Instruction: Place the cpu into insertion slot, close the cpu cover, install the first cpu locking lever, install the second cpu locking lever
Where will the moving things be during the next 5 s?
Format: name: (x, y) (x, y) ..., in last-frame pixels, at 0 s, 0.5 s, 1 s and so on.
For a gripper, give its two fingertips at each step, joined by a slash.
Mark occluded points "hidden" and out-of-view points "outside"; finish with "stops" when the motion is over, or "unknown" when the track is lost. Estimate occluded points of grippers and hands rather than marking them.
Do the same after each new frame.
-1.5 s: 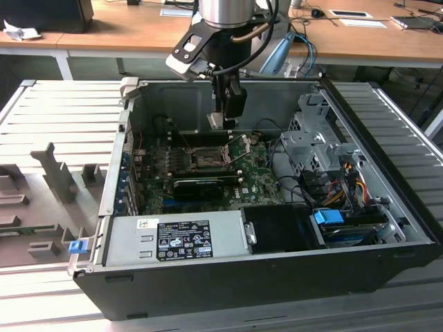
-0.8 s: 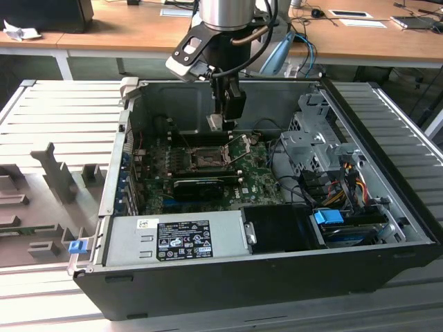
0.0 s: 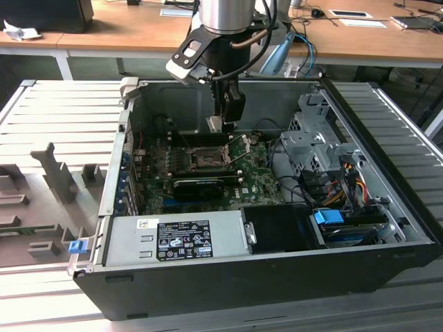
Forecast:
silver CPU chip: (218, 124) (218, 126) (217, 128) (217, 130) (216, 132) (216, 134) (216, 136) (215, 138) (215, 140) (214, 142) (213, 144)
gripper: (228, 137)/(221, 122) (227, 139)/(220, 124) (227, 140)/(220, 125) (226, 142)/(220, 127) (225, 145)/(219, 130) (225, 147)/(219, 132) (225, 150)/(219, 134) (224, 152)/(218, 136) (224, 153)/(218, 138) (224, 155)/(218, 140) (222, 158)/(217, 142)

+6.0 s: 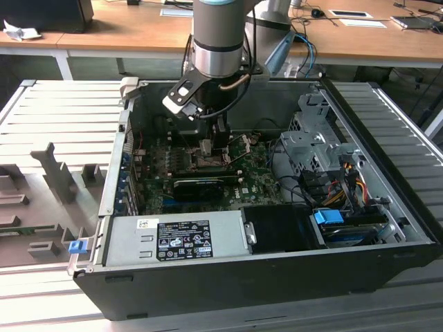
silver CPU chip: (210, 147) (210, 150) (209, 153) (208, 155) stops
gripper: (217, 160)/(213, 145) (215, 162)/(211, 147) (212, 166)/(209, 152) (212, 167)/(209, 153) (211, 168)/(209, 154) (212, 170)/(210, 156) (212, 170)/(210, 156) (212, 170)/(210, 156) (212, 170)/(210, 154) (212, 167)/(210, 154) (211, 162)/(210, 159)

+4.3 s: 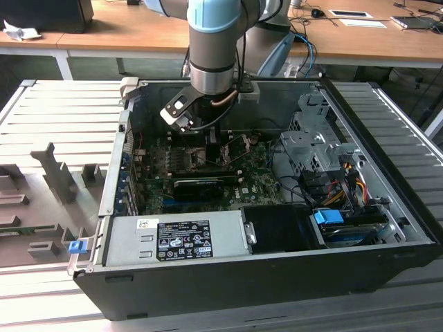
gripper: (212, 169)/(210, 153) (211, 164)/(210, 157) (211, 159)/(211, 159) (211, 158)/(211, 157) (212, 157)/(212, 157) (212, 152)/(212, 152) (212, 146)/(212, 146) (213, 144)/(212, 144) stops

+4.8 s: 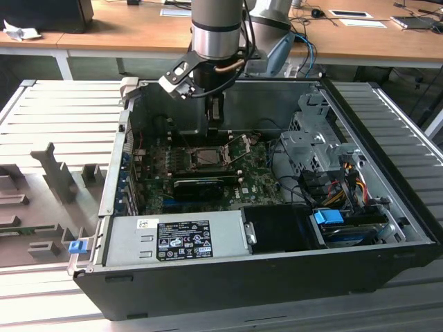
gripper: (213, 141)/(213, 141) (213, 140)/(213, 140) (217, 139)/(217, 139) (220, 139)/(220, 139) (222, 139)/(222, 139) (226, 139)/(226, 139) (231, 139)/(230, 139) (232, 139)/(232, 138) (237, 138)/(237, 138) (240, 138)/(240, 138) (248, 138)/(248, 138)

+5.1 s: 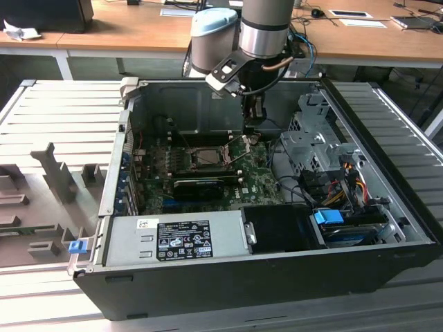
gripper: (249, 138)/(249, 138) (251, 138)/(251, 138) (256, 140)/(256, 140) (259, 144)/(259, 143) (258, 147)/(258, 147) (252, 148)/(252, 147) (248, 148)/(248, 147) (247, 148)/(246, 148) (244, 148)/(244, 148) stops

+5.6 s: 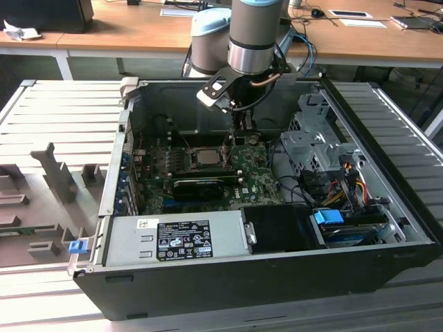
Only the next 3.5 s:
metal CPU socket cover: (228, 147) (228, 147) (227, 147) (226, 147) (222, 149) (218, 152) (214, 154) (211, 157)
gripper: (240, 148)/(240, 148) (239, 148)/(239, 148) (237, 148)/(237, 148) (235, 148)/(235, 148) (234, 148)/(234, 148) (230, 149)/(230, 149) (218, 154)/(218, 153) (209, 154)/(209, 154)

